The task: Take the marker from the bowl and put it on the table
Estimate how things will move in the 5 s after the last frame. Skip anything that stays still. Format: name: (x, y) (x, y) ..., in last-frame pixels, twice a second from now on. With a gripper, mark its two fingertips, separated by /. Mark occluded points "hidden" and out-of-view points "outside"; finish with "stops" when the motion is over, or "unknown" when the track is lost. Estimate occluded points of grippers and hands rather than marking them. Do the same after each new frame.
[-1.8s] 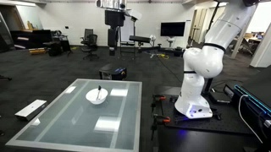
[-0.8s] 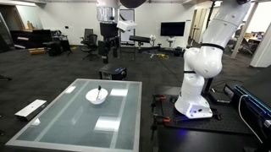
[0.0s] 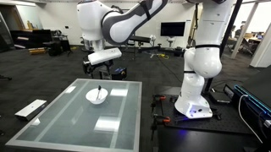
gripper: (107, 72)/(92, 78) (105, 78)/(90, 82) (108, 84)/(94, 88) (110, 87)/(96, 90) (109, 87)/(96, 90) (107, 89)/(94, 90) (105, 91)/(93, 91) (104, 91)/(92, 90) (103, 91)/(93, 91) (102, 93)/(94, 92) (102, 94)/(94, 93)

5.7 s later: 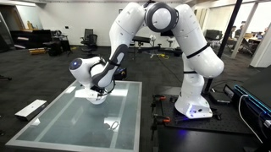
marker with black cap: (99, 93) (99, 93) (98, 93) (97, 90) (100, 84) (106, 83) (109, 82) stops
gripper: (102, 94)/(95, 94) (99, 94)/(97, 94) (99, 93)/(96, 93) (98, 89)/(96, 89) (102, 82)/(99, 82) (107, 80)/(105, 80) (110, 80)/(108, 81) (110, 77)/(108, 78) (111, 74)/(109, 75) (108, 82)/(107, 83) (111, 80)/(110, 81)

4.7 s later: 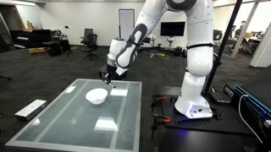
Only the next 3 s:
marker with black cap: (108, 83) (110, 85) (111, 86) (112, 88) (111, 91) stops
gripper: (109, 83)/(108, 84) (111, 80)/(110, 81) (113, 84)/(111, 84) (113, 87)/(112, 89) (113, 84)/(108, 87) (111, 76)/(105, 80) (109, 72)/(103, 76)

